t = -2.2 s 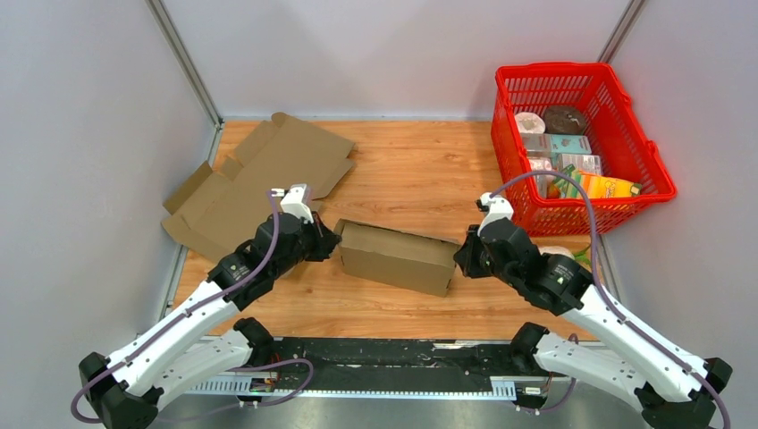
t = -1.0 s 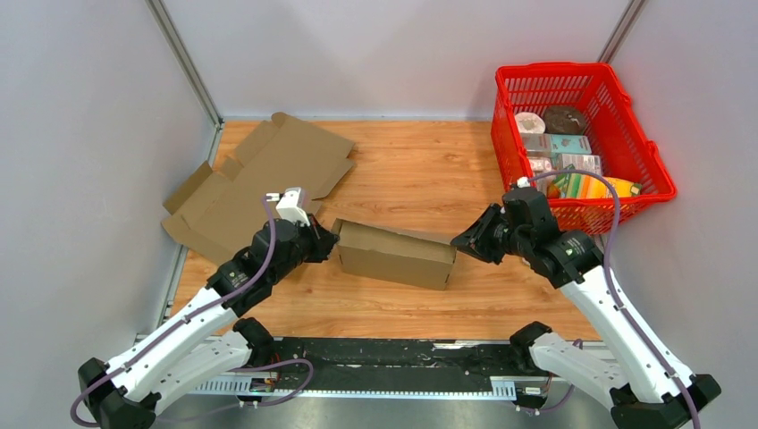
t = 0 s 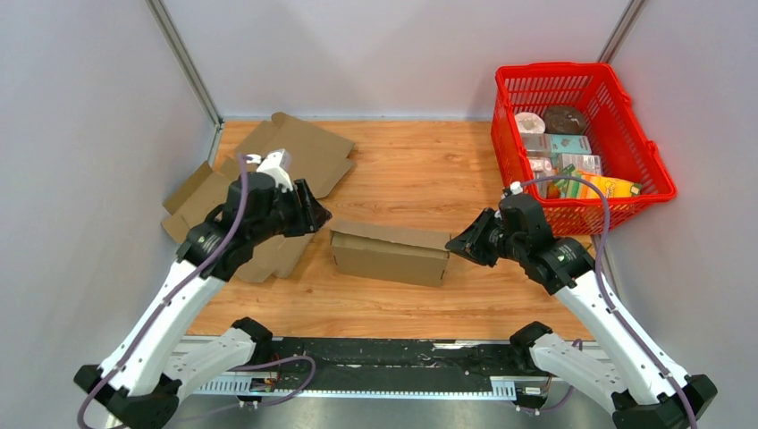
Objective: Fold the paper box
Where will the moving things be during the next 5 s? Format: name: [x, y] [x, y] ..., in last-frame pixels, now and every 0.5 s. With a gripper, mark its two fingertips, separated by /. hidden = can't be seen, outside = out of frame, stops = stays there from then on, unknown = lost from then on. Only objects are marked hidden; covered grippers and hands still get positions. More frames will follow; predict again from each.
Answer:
folded brown cardboard box: [390, 252] [390, 252] [386, 254] [391, 277] [393, 279] [414, 187] [417, 160] stops
robot's left gripper: [316, 216]/[330, 214] [331, 237]/[334, 236] [326, 248]/[331, 248] [311, 283]/[329, 280] [338, 277]/[359, 270] [367, 190]/[381, 183] [333, 154]/[357, 151] [291, 206]/[311, 202] [246, 261]/[269, 250] [226, 277]/[244, 253] [234, 283]/[241, 258]
robot's right gripper: [447, 245]/[450, 247] [445, 249]/[448, 250] [442, 257]/[446, 258] [445, 295]/[467, 299] [423, 269]/[450, 272] [431, 180]/[456, 182] [437, 131]/[471, 129] [355, 204]/[387, 193] [303, 236]/[327, 241] [308, 236]/[310, 237] [309, 232]/[309, 233]

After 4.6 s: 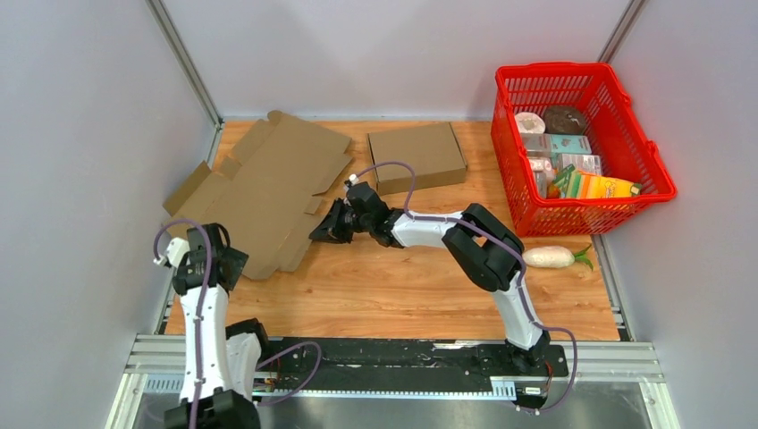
brown cardboard box blank: [259, 194] [257, 193] [235, 166] [275, 149] [318, 186] [331, 216] [361, 220] [369, 235] [365, 247] [360, 252] [354, 261]
robot's left gripper: [225, 291]/[238, 265] [233, 270]/[237, 255] [211, 215]/[211, 215] [247, 173]/[247, 173] [268, 219]/[268, 219] [267, 241]/[267, 241] [306, 209]/[306, 209] [336, 211]/[336, 211] [331, 223]/[331, 223] [251, 198]/[267, 214] [152, 187]/[174, 194]
robot's right gripper: [311, 234]/[312, 235] [307, 232]/[308, 232] [308, 220]/[310, 220] [357, 259]/[377, 230] [380, 158]/[415, 125] [406, 130]/[446, 94] [415, 137]/[449, 85] [365, 193]/[378, 146] [357, 221]/[359, 196] [362, 236]/[362, 236] [456, 166]/[456, 166]

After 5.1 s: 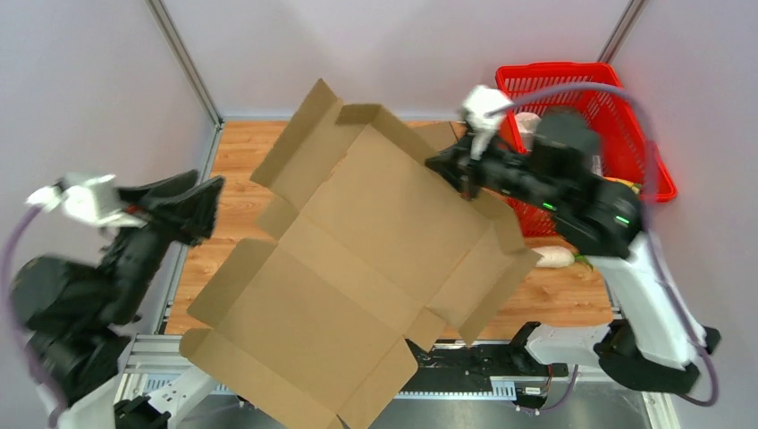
brown cardboard box blank: [352, 263] [379, 264] [397, 256] [395, 261] [391, 268] [388, 272] [387, 273] [396, 271] [406, 261] [411, 250] [415, 249]
robot's left gripper: [203, 167]/[225, 172] [303, 178]/[320, 179] [345, 159]/[361, 165] [357, 166]/[359, 167] [348, 183]/[348, 183] [343, 190]/[343, 190] [337, 193]/[337, 193] [335, 198]/[335, 198] [282, 213]/[302, 212] [313, 234]/[331, 234] [338, 227]/[354, 232]
robot's right gripper: [426, 159]/[426, 158] [417, 187]/[417, 187] [410, 184]/[410, 184] [410, 184]/[410, 184] [399, 185]/[406, 175] [393, 157]/[428, 170] [385, 179]/[395, 205] [380, 183]/[380, 184] [392, 183]/[393, 183] stops

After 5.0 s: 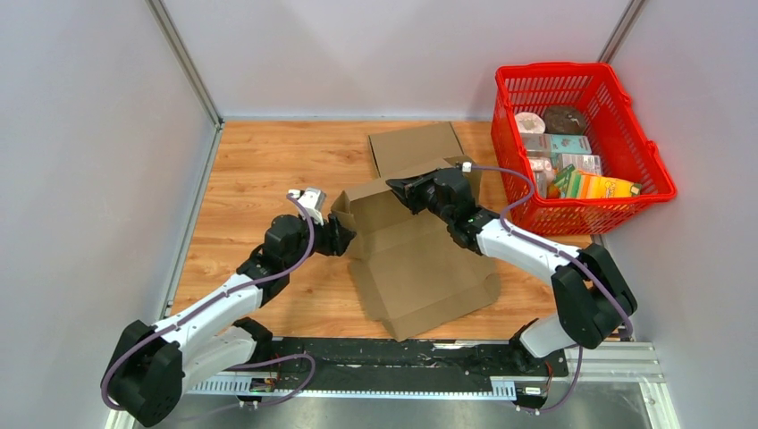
robot's left gripper: [338, 227]/[355, 232] [340, 227]/[354, 231] [347, 228]/[363, 233] [351, 224]/[355, 225] [349, 217]/[349, 217] [340, 228]/[358, 230] [323, 232]/[343, 234] [356, 230]/[362, 232] [337, 234]/[354, 238] [354, 229]/[361, 231] [341, 224]/[359, 226]
robot's right gripper: [388, 180]/[388, 181] [389, 185]/[389, 186] [391, 192]/[391, 192] [388, 192]/[388, 193] [390, 191]/[390, 191] [387, 196]/[387, 196] stops

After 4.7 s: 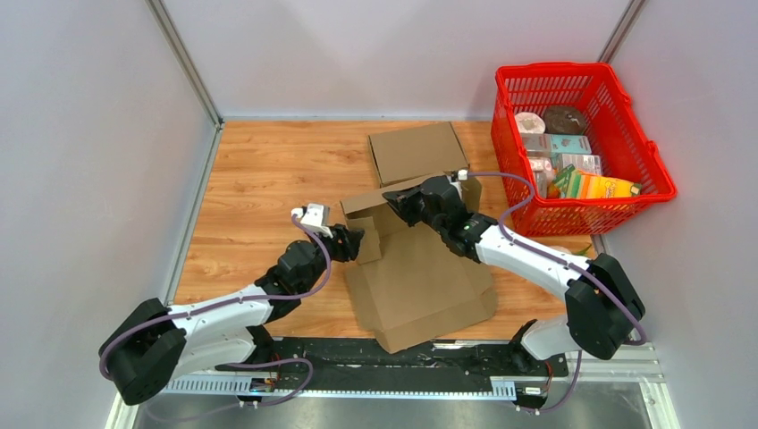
brown cardboard box blank: [419, 260] [416, 260] [416, 259] [417, 259] [417, 263] [417, 265] [415, 265] [407, 265] [404, 265] stops
robot's left gripper: [346, 226]/[362, 229] [346, 217]/[355, 218] [345, 218]/[360, 220] [347, 228]/[355, 229] [341, 220]/[353, 220] [339, 218]/[353, 217] [350, 213]/[350, 213] [349, 213]/[349, 213] stops
robot's right gripper: [385, 195]/[385, 195] [384, 194]/[384, 194] [384, 194]/[384, 194] [384, 198]/[384, 198] [383, 198]/[383, 199] [386, 197]/[386, 197] [395, 198]/[395, 200] [423, 210]/[454, 216] [438, 209]/[472, 209] [443, 205]/[446, 207] [440, 211]/[460, 220]

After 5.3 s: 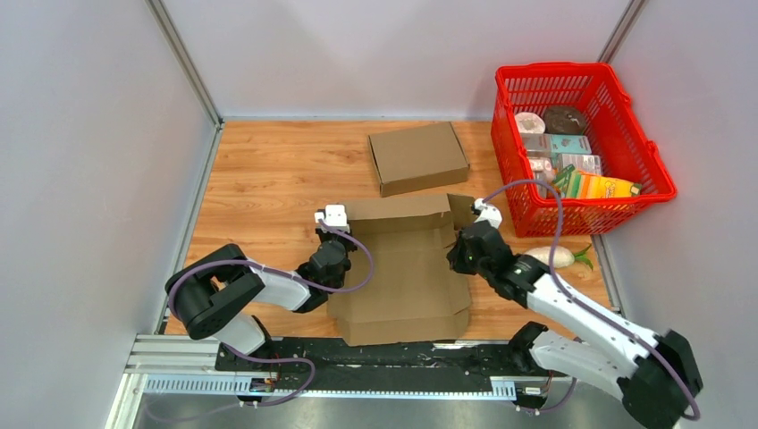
robot's right gripper: [449, 254]/[449, 254] [458, 233]/[458, 233] [437, 223]/[437, 223] [452, 243]/[456, 244] [459, 262]/[459, 262] [464, 250]/[479, 258] [465, 234]/[466, 234] [452, 240]/[452, 240] [453, 240]/[468, 244] [450, 233]/[469, 236] [456, 225]/[457, 225]

